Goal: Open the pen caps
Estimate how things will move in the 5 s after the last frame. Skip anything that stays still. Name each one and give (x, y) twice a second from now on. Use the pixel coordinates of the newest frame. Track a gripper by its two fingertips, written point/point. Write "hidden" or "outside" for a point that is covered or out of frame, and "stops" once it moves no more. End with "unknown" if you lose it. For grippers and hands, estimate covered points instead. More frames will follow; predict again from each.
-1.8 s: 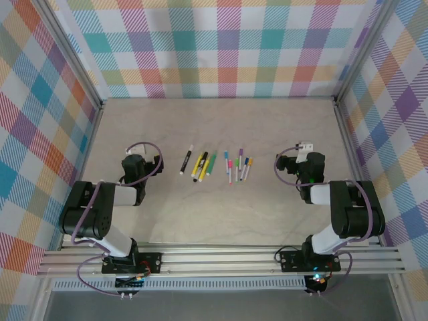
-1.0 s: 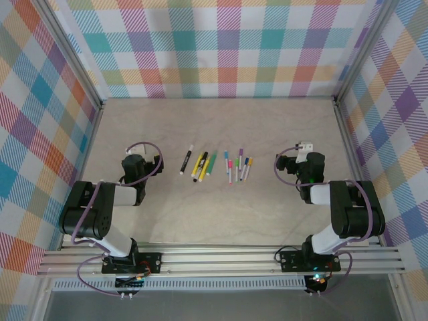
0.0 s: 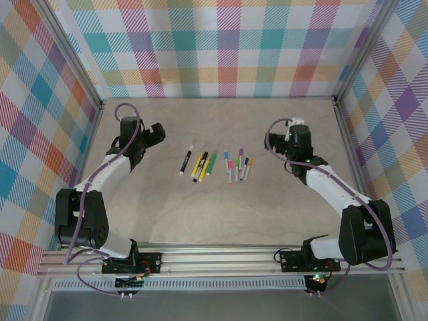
black marker with white end: (186, 162) (186, 162) (186, 162) (186, 162) (186, 162) (186, 162) (186, 161) (187, 159) (194, 150) (198, 150) (198, 152)
robot's left gripper: (141, 133)/(163, 127) (177, 143)/(197, 140) (181, 147)/(193, 146) (188, 144)/(198, 144) (189, 146)/(199, 146) (190, 148)/(196, 148) (192, 147)/(192, 147) (191, 145)/(191, 145) (197, 136)/(198, 136) (202, 136)/(203, 136) (192, 141)/(203, 138)
robot's right gripper: (273, 134)/(297, 136) (254, 155)/(269, 157) (242, 164)/(257, 166) (241, 162)/(256, 164) (241, 162)/(256, 164) (240, 162)/(255, 164) (232, 160)/(246, 162) (211, 160)/(225, 161) (199, 155)/(207, 157) (193, 153)/(199, 155) (196, 157)/(197, 158)

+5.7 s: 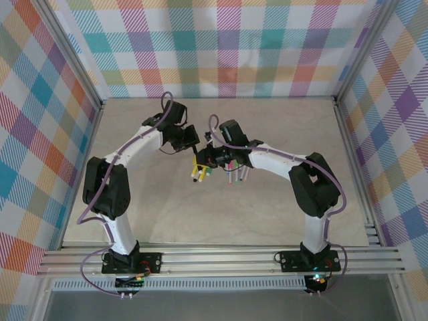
black marker with white end: (199, 156) (205, 180) (248, 151) (271, 143) (286, 144) (302, 145) (304, 147) hidden (304, 147) stops
clear pen cap: hidden (188, 136) hidden hidden hidden (136, 147) (136, 147) (134, 148) hidden hidden hidden
robot's left gripper: (200, 139)/(200, 138) (196, 133)/(198, 132) (170, 127)/(172, 126) (137, 134)/(139, 133) (138, 143)/(140, 143) (137, 143)/(142, 142) (135, 142)/(144, 139) (149, 121)/(160, 118) (195, 143)/(205, 143) (200, 148)/(208, 148) (201, 152)/(207, 153)
robot's right gripper: (195, 159)/(196, 160) (202, 178)/(203, 178) (248, 155)/(250, 155) (296, 140)/(298, 141) (303, 141)/(305, 142) (301, 145)/(306, 146) (298, 145)/(307, 148) (281, 141)/(294, 144) (270, 158)/(281, 161) (268, 159)/(279, 162) (267, 160)/(276, 162)

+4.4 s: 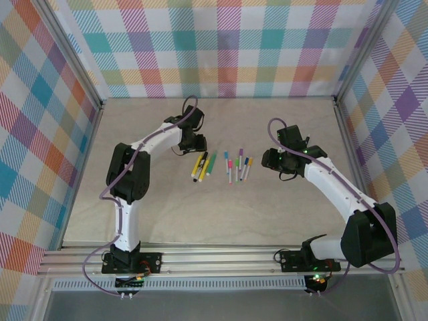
yellow marker: (197, 165) (197, 165) (197, 165) (197, 160) (198, 150) (201, 149) (204, 150) (207, 155) (210, 162) (227, 174) (268, 148)
robot's left gripper: (199, 146)/(208, 147) (201, 152)/(208, 152) (201, 152)/(206, 152) (201, 151)/(203, 151) (201, 137)/(202, 136) (207, 133)/(208, 133) (210, 135)/(211, 134) (208, 140)/(212, 139) (211, 142)/(212, 142) (194, 132)/(196, 132) (159, 146)/(160, 146)
robot's right gripper: (268, 159)/(279, 161) (267, 159)/(277, 162) (263, 159)/(273, 161) (248, 164)/(256, 166) (215, 161)/(223, 163) (204, 151)/(212, 154) (203, 151)/(203, 151) (202, 155)/(203, 156) (205, 158)/(206, 159) (225, 178)/(226, 178) (272, 149)/(273, 149)

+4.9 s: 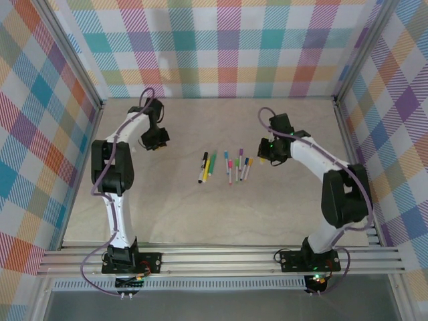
yellow marker: (263, 150) (289, 139) (292, 144) (295, 149) (295, 149) hidden hidden (295, 149) stops
robot's left gripper: (165, 144)/(166, 144) (153, 149)/(155, 149) (148, 151)/(151, 150) (145, 151)/(152, 150) (146, 144)/(155, 142) (185, 136)/(195, 136) (201, 145)/(210, 145) (206, 148)/(215, 148) (205, 149)/(213, 150) (205, 152)/(212, 153) (205, 154)/(209, 154)
robot's right gripper: (264, 152)/(266, 152) (290, 143)/(292, 143) (295, 149)/(297, 150) (297, 150)/(303, 151) (290, 136)/(298, 138) (248, 154)/(259, 155) (239, 159)/(250, 159) (240, 164)/(251, 165) stops

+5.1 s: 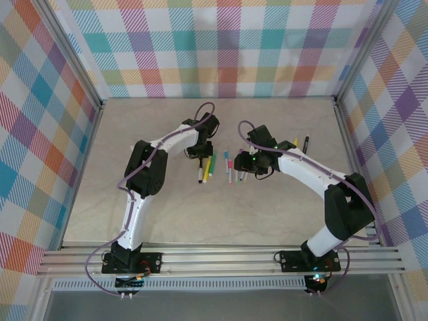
black and white marker: (201, 168) (195, 168) (201, 156) (203, 158) (205, 160) (211, 167) (236, 165) (264, 154) (285, 148) (286, 149) (287, 151)
black pen cap: (201, 156) (196, 156) (202, 142) (203, 144) (205, 146) (209, 150) hidden hidden hidden (157, 151) (156, 152)
robot's left gripper: (205, 154)/(208, 154) (200, 154)/(201, 154) (207, 139)/(208, 139) (213, 141)/(214, 141) (207, 146)/(216, 145) (213, 148)/(215, 147) (191, 135)/(193, 135) (168, 140)/(171, 139) (161, 147)/(163, 147) (159, 150)/(162, 149) (157, 150)/(163, 149)
robot's right gripper: (239, 164)/(249, 166) (232, 165)/(242, 167) (209, 162)/(219, 165) (200, 159)/(203, 161) (200, 162)/(201, 163) (204, 167)/(206, 168) (227, 193)/(229, 193) (262, 153)/(265, 153) (284, 148)/(286, 148) (287, 152)/(290, 152) (287, 152)/(293, 153)

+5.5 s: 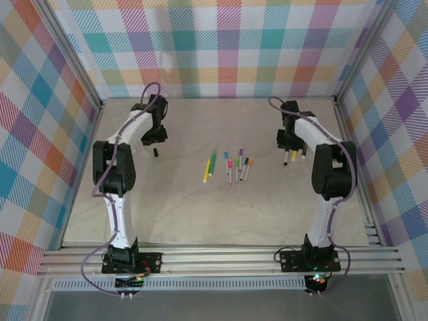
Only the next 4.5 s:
yellow marker: (207, 169) (207, 169) (207, 169) (207, 169) (207, 169) (207, 169) (206, 169) (206, 169) (205, 169) (199, 160)
robot's left gripper: (154, 139)/(162, 138) (165, 112)/(184, 104) (182, 118)/(198, 109) (194, 137)/(212, 132) (202, 149)/(217, 149) (203, 156)/(216, 158) (204, 159)/(216, 160) (208, 156)/(215, 157) (210, 155)/(212, 155) (203, 151)/(205, 151)
robot's right gripper: (286, 145)/(293, 146) (273, 140)/(285, 141) (259, 141)/(271, 141) (251, 152)/(262, 151) (250, 160)/(258, 159) (250, 160)/(257, 159) (250, 160)/(257, 160) (250, 160)/(256, 160) (244, 164)/(249, 164) (223, 167)/(229, 167)

